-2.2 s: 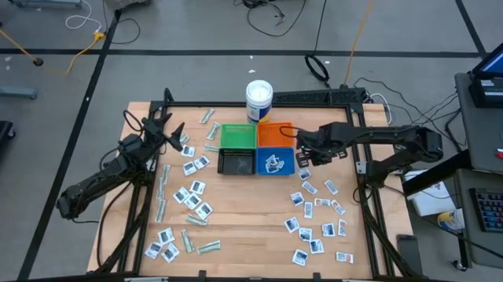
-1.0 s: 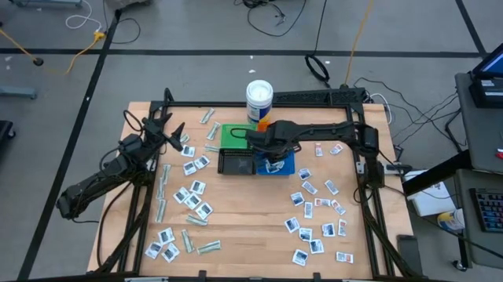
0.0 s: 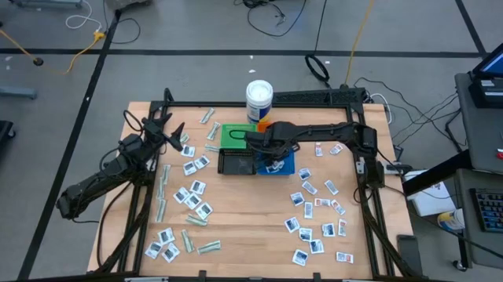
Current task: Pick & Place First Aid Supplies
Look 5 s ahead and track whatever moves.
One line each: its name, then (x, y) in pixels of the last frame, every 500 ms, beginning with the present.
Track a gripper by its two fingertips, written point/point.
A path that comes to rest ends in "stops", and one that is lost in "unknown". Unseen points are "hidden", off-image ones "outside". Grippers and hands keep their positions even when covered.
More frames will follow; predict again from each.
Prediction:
robot's right gripper: (272, 159)/(278, 156) (285, 158)/(291, 156) (305, 161)/(313, 158) (303, 172)/(312, 169) (302, 174)/(309, 172) (303, 175)/(304, 175) (307, 169)/(308, 169) (309, 158)/(309, 158) (289, 154)/(289, 154) (279, 154)/(279, 154) (278, 162)/(279, 162)

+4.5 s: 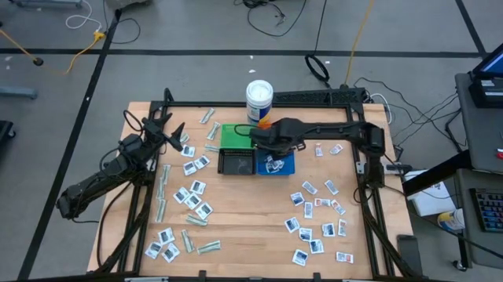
robot's right gripper: (279, 154)/(279, 154) (278, 162)/(279, 162) (275, 160)/(282, 157) (273, 158)/(282, 155) (277, 182)/(285, 178) (294, 192)/(302, 188) (295, 196)/(302, 193) (293, 201)/(300, 197) (295, 200)/(295, 200) (293, 196)/(293, 196) (294, 187)/(294, 187)

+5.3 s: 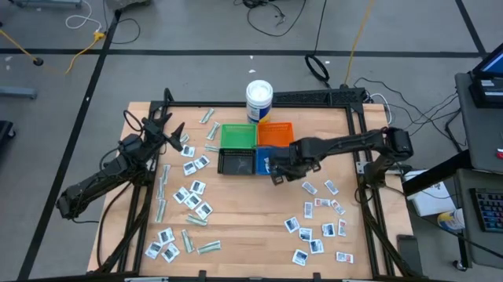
robot's right gripper: (291, 175)/(291, 175) (290, 160)/(290, 160) (280, 164)/(280, 164) (276, 164)/(280, 163) (276, 161)/(283, 159) (279, 167)/(285, 165) (296, 198)/(301, 196) (319, 215)/(325, 213) (327, 223)/(333, 221) (322, 229)/(328, 227) (322, 230)/(327, 228)

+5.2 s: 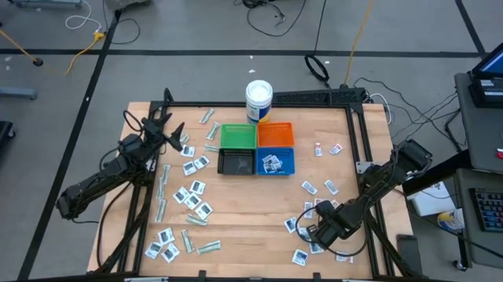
robot's right gripper: (324, 229)/(325, 228) (325, 223)/(325, 223) (333, 198)/(333, 198) (326, 181)/(326, 181) (302, 169)/(302, 169) (281, 159)/(281, 159) (273, 159)/(274, 159) (266, 160)/(271, 158) (268, 163)/(274, 157) (275, 177)/(277, 169) (299, 216)/(300, 207)

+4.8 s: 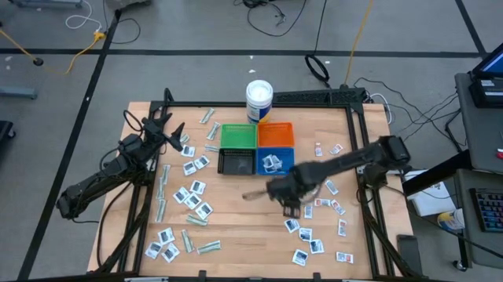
robot's right gripper: (289, 200)/(290, 192) (311, 234)/(313, 225) (317, 250)/(319, 240) (314, 251)/(315, 242) (310, 252)/(311, 251) (314, 245)/(314, 245) (311, 222)/(311, 222) (295, 184)/(295, 184) (290, 158)/(290, 158) (275, 160)/(275, 160) (272, 165)/(274, 160)

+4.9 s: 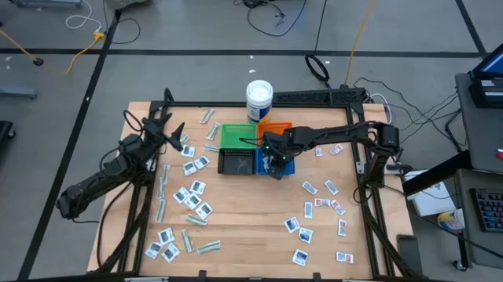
robot's right gripper: (272, 165)/(274, 161) (271, 162)/(277, 157) (279, 170)/(287, 168) (292, 204)/(301, 203) (305, 228)/(313, 227) (299, 237)/(307, 234) (302, 237)/(306, 236) (303, 235)/(303, 235) (307, 219)/(307, 219) (299, 192)/(299, 192) (296, 162)/(296, 162)

